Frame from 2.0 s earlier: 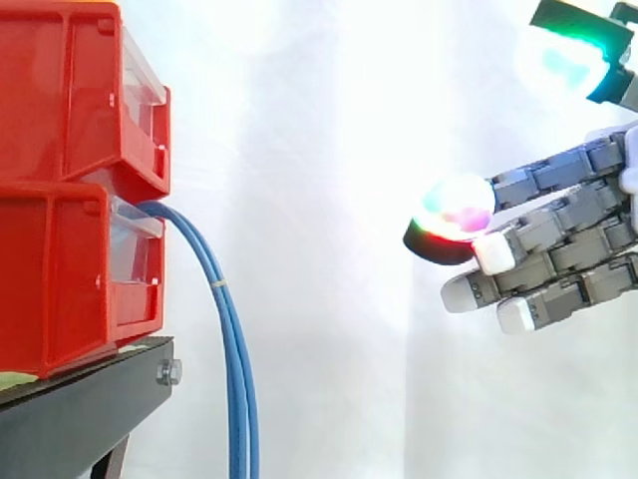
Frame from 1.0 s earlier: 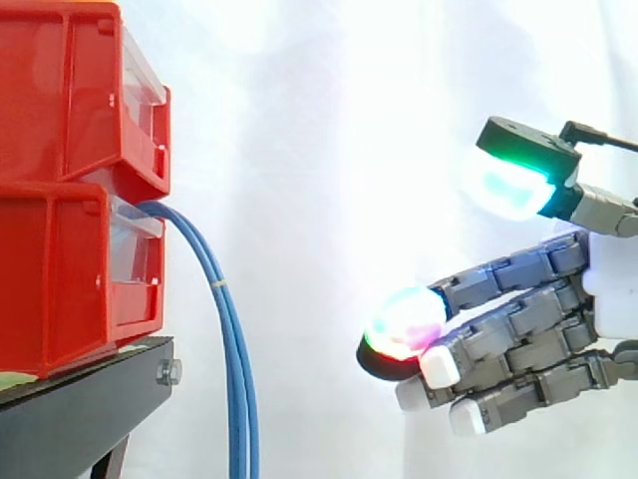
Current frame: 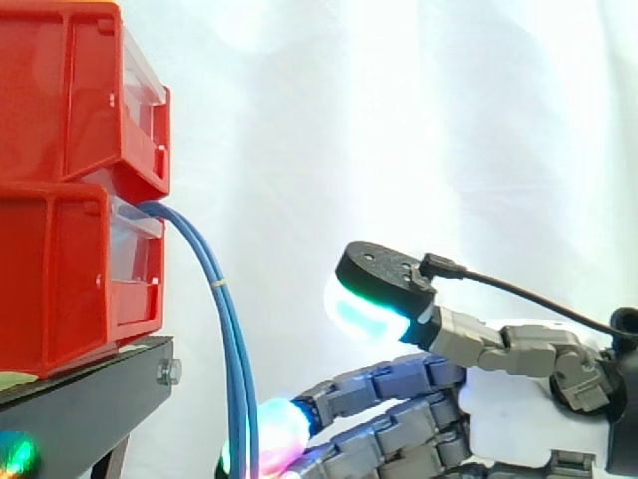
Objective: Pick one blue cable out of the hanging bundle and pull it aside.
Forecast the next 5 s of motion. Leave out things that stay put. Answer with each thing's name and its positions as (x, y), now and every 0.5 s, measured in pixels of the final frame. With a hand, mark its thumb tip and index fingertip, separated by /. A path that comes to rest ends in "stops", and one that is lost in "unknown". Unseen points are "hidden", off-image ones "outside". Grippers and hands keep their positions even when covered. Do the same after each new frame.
blue cable: (232, 314) (232, 314) (232, 314) (232, 314) (231, 315) (229, 315) (238, 313) (243, 311) (247, 309) (265, 301) (286, 291)
blue cable with yellow tie: (223, 315) (223, 315) (223, 315) (223, 315) (222, 316) (220, 317) (229, 315) (235, 313) (239, 311) (257, 304) (279, 294)
blue cable: (228, 315) (228, 315) (228, 315) (228, 315) (227, 316) (225, 316) (234, 314) (239, 312) (243, 310) (262, 302) (284, 292)
five-fingered robot hand: (337, 305)/(235, 429) (320, 275)/(205, 412) (305, 289)/(183, 429) (278, 298)/(149, 437) (254, 299)/(125, 435) (241, 294)/(119, 426) (246, 247)/(133, 372) (249, 222)/(150, 335) (252, 258)/(175, 351) (257, 248)/(194, 327) (263, 233)/(214, 296)

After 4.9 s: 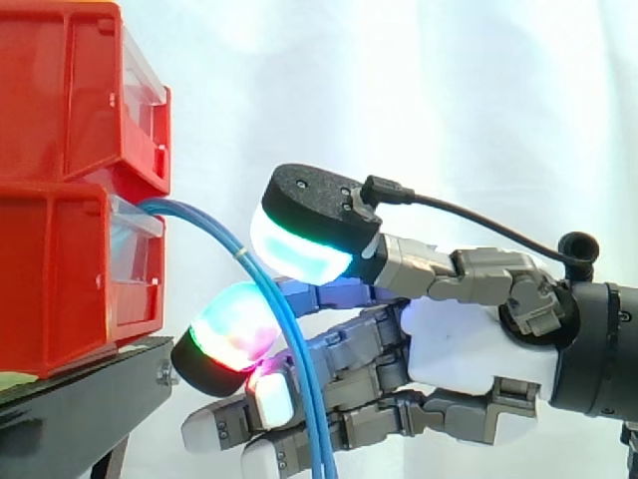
blue cable: (280, 295) (311, 273) (334, 258) (338, 263) (352, 255) (350, 256) (352, 255) (362, 249) (365, 249) (365, 249) (375, 230)
blue cable with yellow tie: (272, 298) (308, 276) (331, 260) (335, 266) (343, 261) (342, 261) (341, 260) (347, 257) (340, 259) (289, 287) (147, 330)
blue cable: (277, 296) (310, 274) (333, 259) (337, 264) (348, 257) (347, 259) (348, 257) (358, 250) (362, 250) (363, 250) (372, 231)
five-fingered robot hand: (261, 239)/(209, 308) (269, 208)/(232, 246) (283, 178)/(249, 219) (283, 197)/(257, 227) (292, 196)/(269, 220) (308, 172)/(277, 230) (295, 202)/(278, 233) (301, 200)/(284, 226) (314, 180)/(292, 227) (318, 173)/(299, 227) (313, 179)/(302, 200)

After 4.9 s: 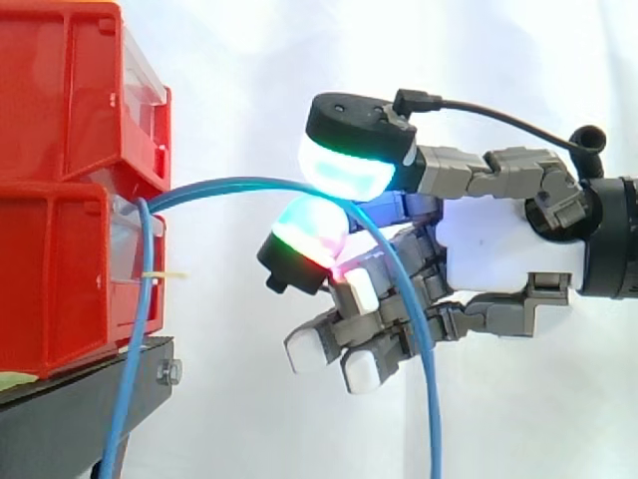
blue cable: (374, 231) (380, 228) (381, 228) (382, 228) (388, 223) (390, 222) (391, 221) (395, 237) (403, 233) (411, 223) (413, 223)
blue cable with yellow tie: (140, 329) (176, 332) (172, 333) (167, 333) stops
blue cable: (372, 231) (375, 233) (373, 233) (371, 233) (265, 288) (205, 323) (198, 326) stops
five-fingered robot hand: (311, 175)/(301, 201) (323, 198)/(306, 196) (323, 191)/(308, 196) (322, 185)/(310, 197) (329, 149)/(316, 196) (328, 160)/(322, 197) (329, 172)/(324, 196) (344, 205)/(341, 225) (351, 201)/(348, 220) (354, 186)/(352, 204) (355, 185)/(354, 202)

